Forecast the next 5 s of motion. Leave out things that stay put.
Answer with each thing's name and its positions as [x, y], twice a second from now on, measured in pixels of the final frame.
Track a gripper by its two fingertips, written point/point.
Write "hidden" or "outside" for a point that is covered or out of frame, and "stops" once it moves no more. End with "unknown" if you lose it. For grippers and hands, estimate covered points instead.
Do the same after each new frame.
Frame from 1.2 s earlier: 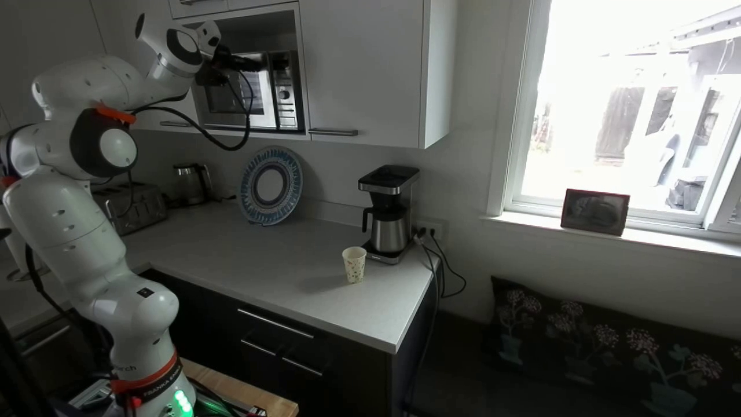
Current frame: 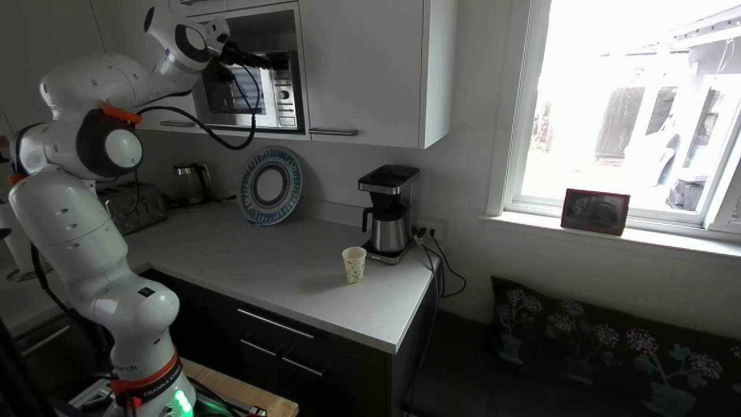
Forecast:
gripper: [271, 68]/[263, 68] [272, 76]/[260, 76] [275, 83]/[260, 85] [282, 98]/[264, 99] [288, 111]/[274, 111] [286, 114]/[284, 113] [285, 113]/[285, 113] stops

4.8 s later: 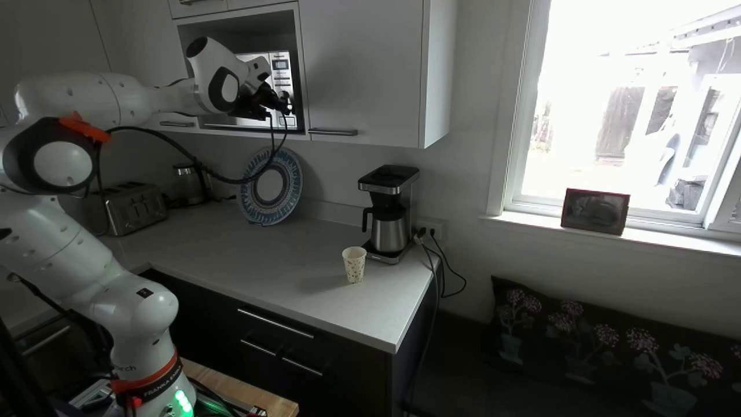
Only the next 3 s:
gripper: [290, 114]/[289, 114] [291, 114]/[290, 114] [293, 115]/[289, 114] [289, 108]/[274, 108] [277, 96]/[258, 97] [264, 90]/[244, 93] [252, 74]/[232, 79]

